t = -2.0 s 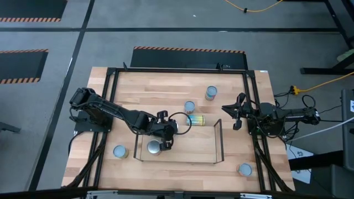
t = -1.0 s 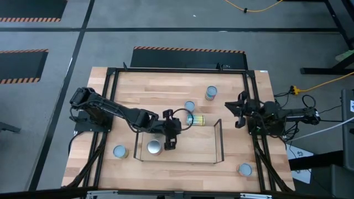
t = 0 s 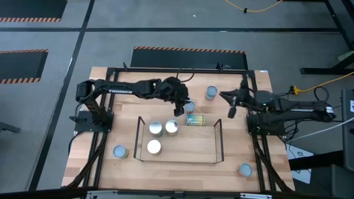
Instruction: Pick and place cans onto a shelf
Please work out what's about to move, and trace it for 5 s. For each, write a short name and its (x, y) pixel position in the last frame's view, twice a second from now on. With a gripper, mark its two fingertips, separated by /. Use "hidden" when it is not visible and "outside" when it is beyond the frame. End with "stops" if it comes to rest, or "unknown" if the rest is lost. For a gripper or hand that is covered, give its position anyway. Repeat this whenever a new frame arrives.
robot's left gripper: (190, 100)/(190, 102) (188, 109)/(188, 111) (187, 111)/(187, 113) (187, 114)/(187, 116) (188, 113)/(188, 115) (188, 107)/(188, 109) (187, 111)/(187, 113) (186, 119)/(185, 121) (187, 116)/(187, 118) (187, 115)/(187, 117) (189, 110)/(189, 112)
robot's right gripper: (219, 94)/(220, 92) (212, 101)/(213, 100) (210, 106)/(210, 104) (206, 109)/(206, 108) (205, 109)/(205, 107) (205, 103)/(205, 102) stops

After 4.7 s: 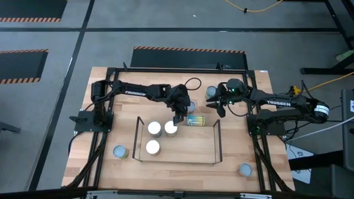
robot's left gripper: (187, 114)/(187, 116) (187, 110)/(188, 112) (186, 113)/(189, 114) (186, 117)/(188, 119) (187, 119)/(189, 121) (188, 119)/(190, 120) (188, 119)/(190, 121) (188, 122)/(191, 124) (190, 121)/(192, 122) stops

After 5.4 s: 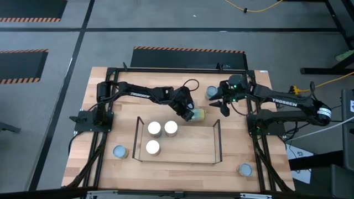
yellow and green can: (196, 115) (196, 116) (189, 111) (166, 95) (165, 99) (168, 102) (174, 102) (181, 101) (180, 103) (178, 106) (178, 106)
robot's left gripper: (192, 119)/(192, 119) (191, 119)/(191, 119) (184, 112)/(184, 112) (168, 97)/(168, 97) (166, 102)/(166, 102) (170, 106)/(170, 106) (173, 106)/(174, 106) (178, 102)/(179, 105) (182, 96)/(182, 98) (177, 92)/(178, 94) (173, 96)/(174, 97)

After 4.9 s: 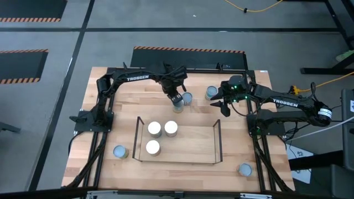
yellow and green can: (178, 106) (178, 106) (178, 106) (178, 107) (183, 109) (190, 113) (191, 128) (190, 131) stops
robot's left gripper: (172, 96)/(174, 97) (174, 97)/(175, 99) (174, 96)/(175, 98) (175, 99)/(176, 100) (177, 99)/(177, 99) (189, 103)/(189, 103) (191, 118)/(191, 119) (190, 122)/(190, 122) (189, 122)/(189, 122) (190, 121)/(190, 122) (192, 119)/(192, 121)

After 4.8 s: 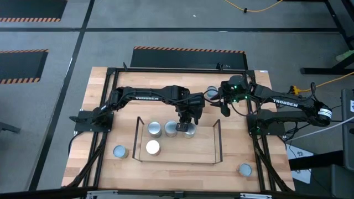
small silver-topped can: hidden hidden (187, 99) (187, 99) (187, 99) (187, 99) (189, 97) (191, 96) (191, 116) (192, 136) (191, 148)
robot's left gripper: (190, 121)/(190, 123) (193, 110)/(193, 111) (190, 89)/(190, 89) (188, 86)/(190, 89) (188, 89)/(189, 93) (187, 91)/(189, 95) (188, 93)/(188, 94) (191, 91)/(191, 91) (194, 96)/(194, 96) (194, 126)/(194, 126) (192, 141)/(192, 141)
robot's right gripper: (210, 105)/(210, 100) (210, 105)/(210, 100) (210, 104)/(210, 100) (210, 104)/(210, 100) (210, 104)/(210, 100) (210, 105)/(210, 100) (210, 105)/(210, 100) (212, 103)/(212, 98) (217, 100)/(217, 95) stops

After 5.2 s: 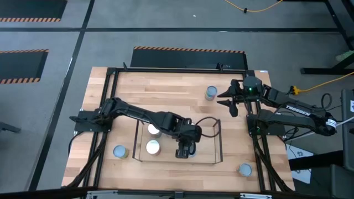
robot's left gripper: (190, 143)/(190, 143) (188, 145)/(188, 145) (189, 145)/(188, 146) (191, 144)/(191, 146) (185, 132)/(185, 133) (169, 129)/(169, 130) (162, 125)/(162, 125) stops
robot's right gripper: (217, 102)/(217, 97) (217, 103)/(217, 98) (217, 103)/(217, 98) (217, 103)/(217, 99) (222, 111)/(221, 106) (231, 132)/(228, 127) (237, 149)/(235, 145) (245, 163)/(243, 157) (243, 166)/(242, 160) stops

